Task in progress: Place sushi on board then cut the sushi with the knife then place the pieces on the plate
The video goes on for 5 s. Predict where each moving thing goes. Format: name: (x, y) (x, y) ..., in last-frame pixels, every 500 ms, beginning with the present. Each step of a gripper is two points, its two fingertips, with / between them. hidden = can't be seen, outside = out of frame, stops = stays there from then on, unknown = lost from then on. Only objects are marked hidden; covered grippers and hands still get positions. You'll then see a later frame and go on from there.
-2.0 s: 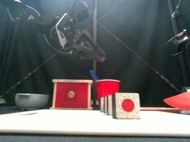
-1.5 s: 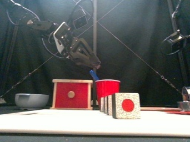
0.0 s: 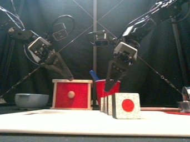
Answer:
sushi piece with green centre: (108, 105) (108, 105) (107, 104) (122, 86) hidden hidden hidden hidden hidden hidden hidden
sushi piece with red centre: (113, 105) (113, 105) (113, 105) (113, 105) (113, 105) (113, 105) (113, 105) (113, 105) (113, 105) (118, 98) (124, 89)
robot's left gripper: (75, 78)/(73, 75) (75, 79)/(72, 76) (74, 80)/(71, 77) (74, 80)/(71, 77) (73, 80)/(71, 77) (73, 80)/(70, 78) (73, 80)/(70, 78) (73, 80)/(70, 78) (72, 82)/(69, 79) (71, 82)/(68, 80) (71, 83)/(68, 80)
robot's right gripper: (105, 86)/(105, 88) (103, 92)/(104, 93) (105, 100)/(105, 99) (117, 79)/(118, 80) (129, 89)/(132, 90) (129, 98)/(134, 99) (117, 76)/(119, 80) (112, 82)/(112, 84) (110, 88)/(111, 90) (111, 98)/(111, 99) (122, 86)/(122, 87)

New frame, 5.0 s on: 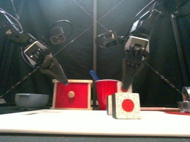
sushi piece with red centre: (124, 89) (144, 92) (146, 105) (149, 106) stops
sushi piece with green centre: (118, 105) (118, 105) (118, 105) (118, 105) (119, 104) (125, 96) (131, 89) (153, 94) (161, 103) (162, 105) (162, 105)
robot's right gripper: (122, 86)/(122, 87) (142, 89)/(145, 89) (140, 99)/(146, 100) (126, 76)/(126, 80) (118, 75)/(115, 81) (112, 90)/(110, 94) (123, 92)/(121, 93) (149, 89)/(152, 89) (154, 102)/(160, 103) (136, 72)/(137, 77) (132, 68)/(125, 76)

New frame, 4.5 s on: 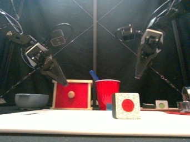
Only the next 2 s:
sushi piece with red centre: (126, 106) (126, 106) (128, 98) (130, 90) (140, 87)
robot's right gripper: (136, 72)/(137, 77) (132, 68)/(125, 76) (121, 81)/(115, 88) (122, 100)/(117, 101) (135, 79)/(136, 80)

